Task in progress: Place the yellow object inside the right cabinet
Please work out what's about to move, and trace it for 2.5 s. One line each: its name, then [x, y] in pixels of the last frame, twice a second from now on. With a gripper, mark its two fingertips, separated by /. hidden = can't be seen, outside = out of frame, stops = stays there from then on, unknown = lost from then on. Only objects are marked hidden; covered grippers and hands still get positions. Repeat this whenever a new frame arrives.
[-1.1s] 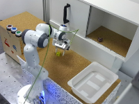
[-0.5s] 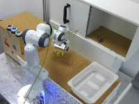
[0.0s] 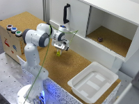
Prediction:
small yellow block: [58, 54] [63, 52] [74, 52] [88, 52] [99, 49] [105, 45]
gripper: [62, 51]/[59, 50] [66, 49]/[63, 48] [76, 49]/[74, 48] [90, 51]/[88, 49] [101, 46]/[100, 44] [107, 41]/[105, 40]

